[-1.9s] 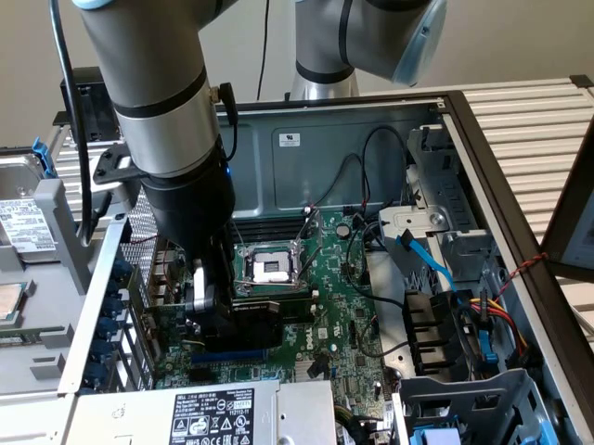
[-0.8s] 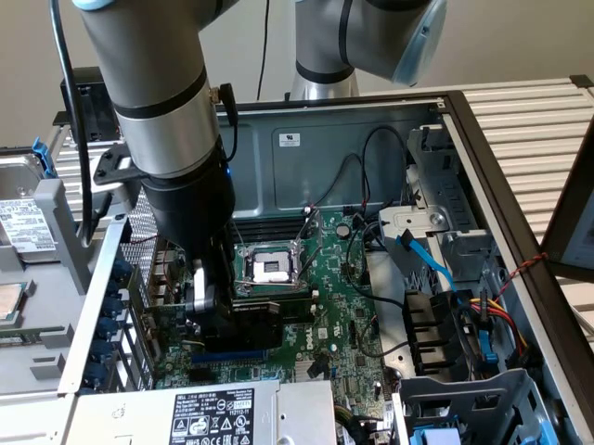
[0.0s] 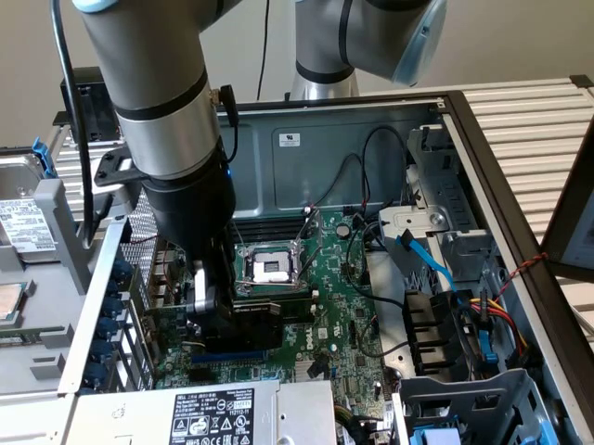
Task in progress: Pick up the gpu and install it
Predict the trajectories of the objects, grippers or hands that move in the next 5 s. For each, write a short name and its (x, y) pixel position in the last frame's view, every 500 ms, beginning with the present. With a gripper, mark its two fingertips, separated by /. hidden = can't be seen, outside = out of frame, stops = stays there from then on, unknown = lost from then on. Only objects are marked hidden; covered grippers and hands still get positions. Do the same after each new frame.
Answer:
graphics card with black cooler: (216, 329) (218, 326) (220, 323) (224, 319) (228, 315) (230, 312) (230, 312) (230, 311) (228, 311) (226, 311) (223, 311)
black two-finger gripper: (221, 337)/(222, 327) (223, 334)/(223, 325) (224, 331)/(225, 322) (228, 327)/(229, 318) (232, 323)/(232, 313) (234, 320)/(235, 311) (234, 320)/(235, 311) (234, 320)/(235, 310) (232, 319)/(233, 310) (230, 319)/(231, 309) (227, 318)/(228, 309)

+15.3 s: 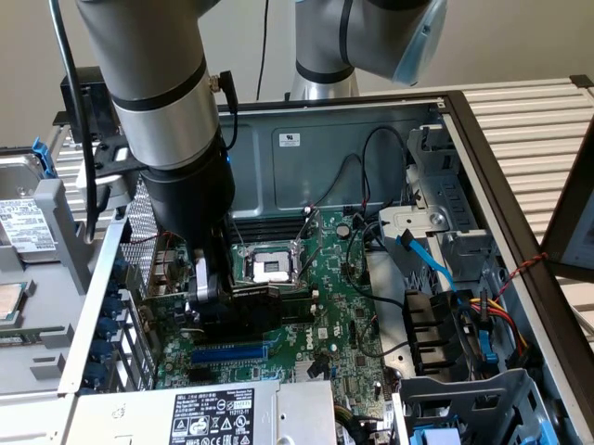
graphics card with black cooler: (214, 313) (214, 313) (214, 314) (214, 314) (214, 315) (214, 315) (214, 316) (215, 316) (215, 317) (220, 315) (225, 308)
black two-finger gripper: (217, 322)/(218, 312) (217, 322)/(218, 312) (217, 322)/(218, 313) (217, 323)/(218, 313) (217, 323)/(218, 314) (217, 323)/(218, 314) (217, 324)/(218, 315) (217, 325)/(218, 315) (219, 325)/(220, 316) (224, 324)/(225, 314) (229, 316)/(230, 306)

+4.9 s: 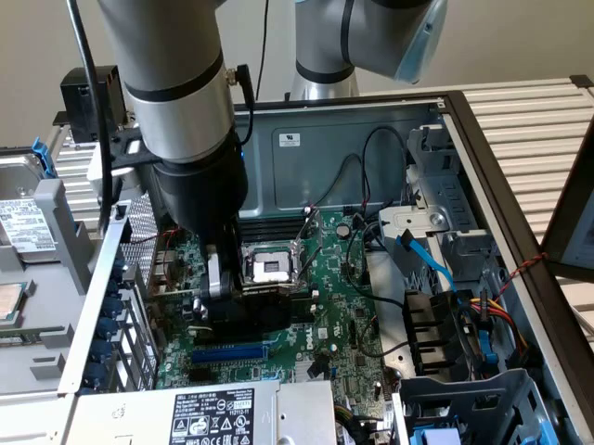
graphics card with black cooler: (224, 311) (231, 299) (238, 294) (240, 294) (240, 297) (240, 298) (240, 296) (238, 296) (234, 296) stops
black two-finger gripper: (227, 319)/(228, 310) (236, 307)/(237, 298) (243, 302)/(244, 293) (244, 302)/(245, 293) (244, 305)/(245, 296) (244, 305)/(245, 296) (243, 304)/(244, 295) (242, 304)/(242, 295) (238, 304)/(239, 295) stops

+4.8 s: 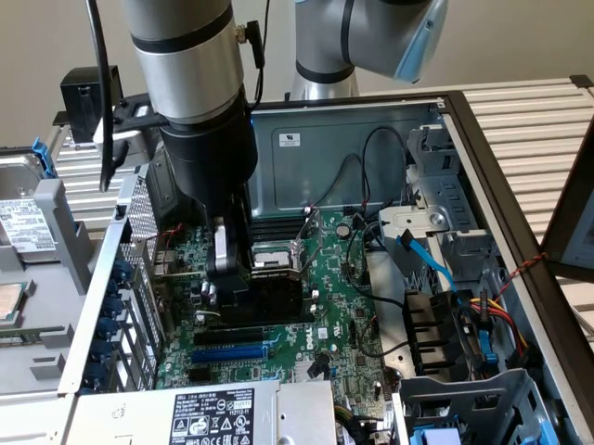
graphics card with black cooler: (232, 296) (231, 297) (230, 300) (228, 302) (226, 305) (224, 307) (221, 311) (220, 314) (219, 316) stops
black two-finger gripper: (235, 304)/(236, 295) (234, 306)/(235, 297) (233, 308)/(234, 299) (231, 310)/(232, 301) (229, 313)/(230, 304) (227, 316)/(228, 306) (224, 319)/(225, 310) (223, 322)/(223, 313) (222, 325)/(223, 316) stops

